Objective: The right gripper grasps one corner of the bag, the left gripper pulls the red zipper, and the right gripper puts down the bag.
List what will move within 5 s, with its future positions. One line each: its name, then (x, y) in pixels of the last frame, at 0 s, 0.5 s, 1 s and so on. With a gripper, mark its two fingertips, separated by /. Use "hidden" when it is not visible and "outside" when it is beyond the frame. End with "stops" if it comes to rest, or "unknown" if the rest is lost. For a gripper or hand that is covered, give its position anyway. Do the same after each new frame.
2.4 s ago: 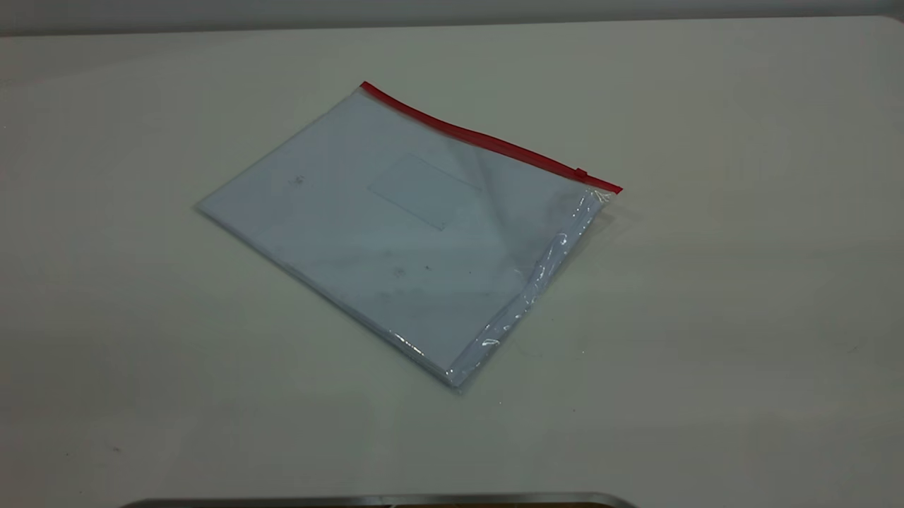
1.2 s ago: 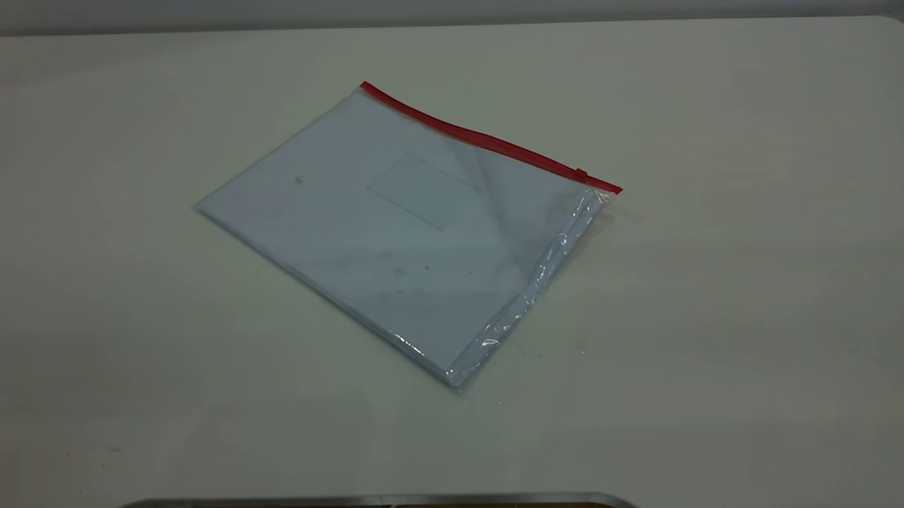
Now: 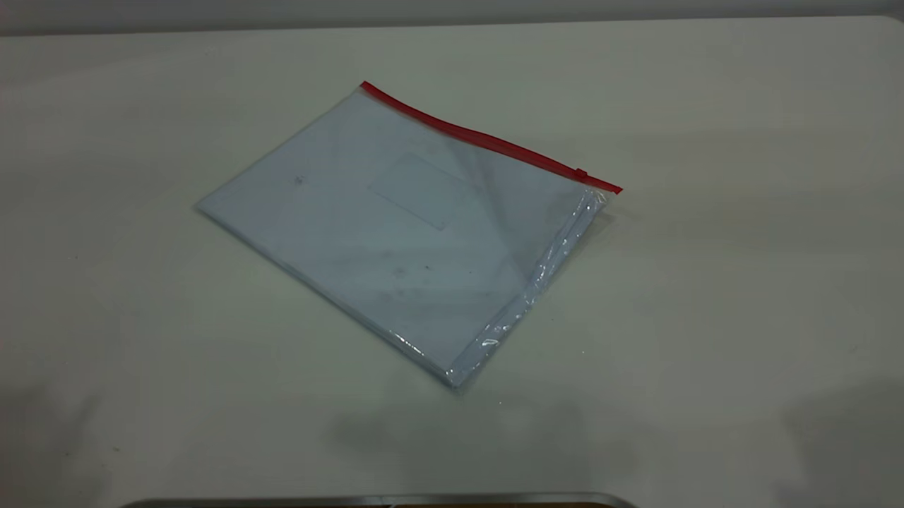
clear document bag with red zipper: (412, 224) (412, 224) (412, 224) (412, 224) (411, 224) (403, 224) (427, 273) (455, 234) (408, 249) (359, 252) (345, 250)
robot's left gripper: outside outside outside outside outside outside outside outside outside (466, 66)/(475, 71) (471, 88)/(478, 95)
robot's right gripper: outside (752, 112)/(805, 120) (641, 158)/(673, 179) (605, 175)/(633, 197) (568, 198)/(597, 217) (556, 210)/(559, 211) (630, 247)/(632, 247) (565, 167)/(566, 166) (542, 146)/(544, 145) (480, 154)/(482, 152) (470, 148)/(472, 147)

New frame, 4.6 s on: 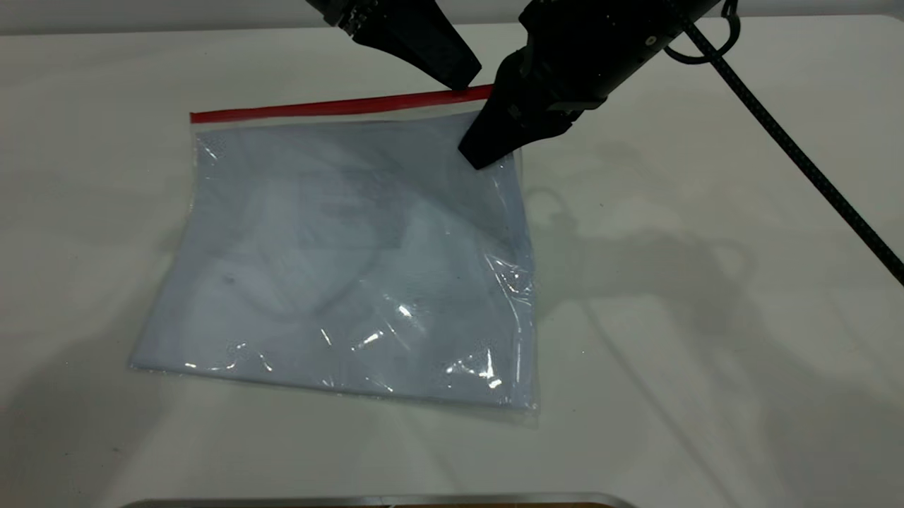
clear document bag with red zipper: (349, 253) (345, 250) (346, 246) (377, 221) (386, 216) (374, 188) (388, 149) (431, 131) (430, 199) (429, 220) (429, 220)
robot's left gripper: (471, 72)/(480, 77) (472, 89)/(478, 95) (477, 90)/(479, 93) (441, 65)/(442, 66) (338, 85)/(339, 86) (242, 95)/(243, 96) (132, 129)/(134, 131) (132, 121)/(136, 124) outside outside outside
robot's right gripper: (474, 151)/(475, 150) (470, 146)/(471, 145) (471, 140)/(473, 139) (484, 95)/(486, 94) (464, 58)/(466, 57) (451, 19)/(453, 18) outside outside (540, 104)/(551, 102) (579, 151)/(621, 150) (544, 232)/(574, 258)

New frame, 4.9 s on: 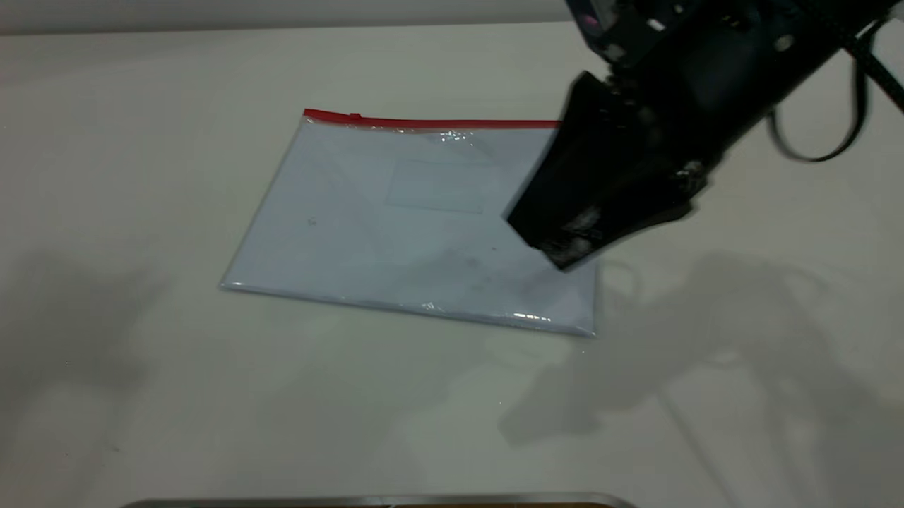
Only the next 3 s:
robot's right gripper: (517, 223)/(544, 249) (678, 130)/(719, 152) outside outside outside outside outside

